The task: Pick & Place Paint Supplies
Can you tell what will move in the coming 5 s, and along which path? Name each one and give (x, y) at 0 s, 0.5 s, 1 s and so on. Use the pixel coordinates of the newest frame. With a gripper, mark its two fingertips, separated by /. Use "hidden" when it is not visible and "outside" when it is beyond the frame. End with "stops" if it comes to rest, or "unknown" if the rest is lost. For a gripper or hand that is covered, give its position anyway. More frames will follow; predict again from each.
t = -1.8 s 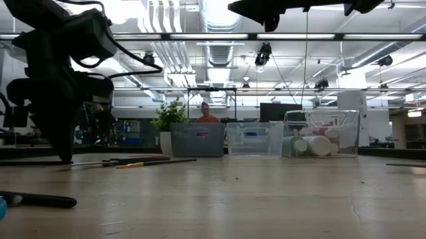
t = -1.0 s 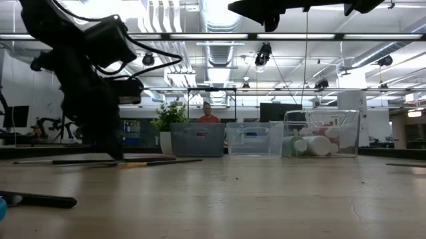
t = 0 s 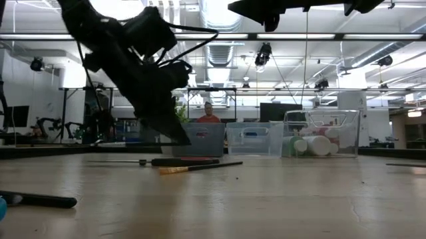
black paintbrush with silver ferrule: (140, 144) (144, 139) (166, 123) (192, 96) (209, 92) (221, 104) (233, 117) (239, 126) (241, 133) (242, 136) (243, 137)
robot's left gripper: (186, 144)/(186, 144) (188, 140)/(188, 140) (206, 120)/(207, 120) (223, 92)/(224, 90) (222, 84)/(224, 82) (237, 94)/(239, 92) (243, 108)/(245, 107) (238, 114)/(239, 113) (236, 118)/(238, 116) (234, 119)/(239, 115) (235, 111)/(241, 107)

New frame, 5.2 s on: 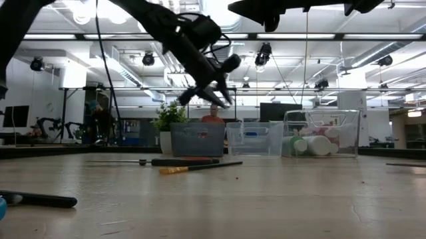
robot's left gripper: (224, 108)/(230, 104) (195, 109)/(201, 106) (172, 91)/(179, 86) (176, 114)/(186, 109) (171, 129)/(182, 126) (173, 149)/(183, 146) (176, 155)/(185, 153) (181, 167)/(190, 166) (181, 173)/(189, 173) (180, 175)/(184, 175) (182, 175)/(182, 175)

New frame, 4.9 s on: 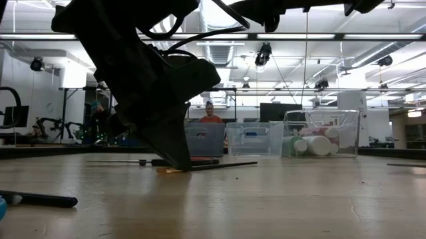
black paintbrush with gold ferrule: (206, 167) (202, 167) (199, 167) stops
robot's left gripper: (182, 175)/(182, 175) (181, 173)/(182, 173) (180, 163)/(181, 163) (182, 153)/(182, 153) (173, 156)/(182, 156) (162, 161)/(171, 164) (160, 177)/(169, 181) (165, 178)/(167, 179) (166, 178)/(166, 178) (167, 171)/(168, 171) (170, 164)/(170, 165)

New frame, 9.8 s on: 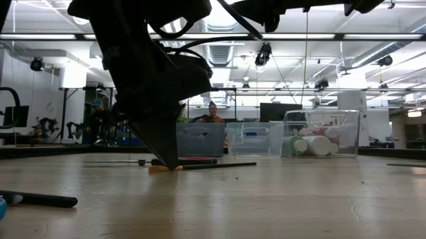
black paintbrush with gold ferrule: (202, 167) (204, 159) (212, 123) (225, 99) (244, 90) (250, 93) (250, 104) (249, 118) (251, 140) (252, 152) (253, 153)
robot's left gripper: (173, 166)/(173, 166) (176, 155)/(176, 155) (187, 127)/(187, 127) (216, 96)/(217, 96) (237, 88)/(237, 87) (247, 91)/(247, 91) (246, 102)/(246, 102) (248, 116)/(248, 115) (244, 122)/(248, 118) (245, 105)/(251, 99) (243, 91)/(249, 85)

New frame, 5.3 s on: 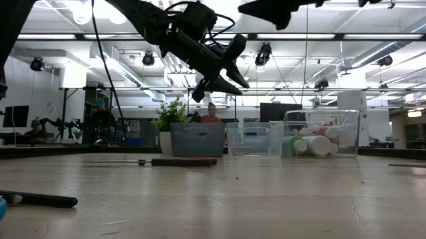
robot's left gripper: (242, 93)/(248, 87) (242, 93)/(248, 87) (244, 91)/(250, 85) (244, 91)/(250, 85) (246, 89)/(252, 82) (218, 48)/(223, 41) (112, 46)/(115, 37) (30, 70)/(28, 58) outside outside outside
robot's right gripper: outside/(238, 10) outside outside outside outside stops

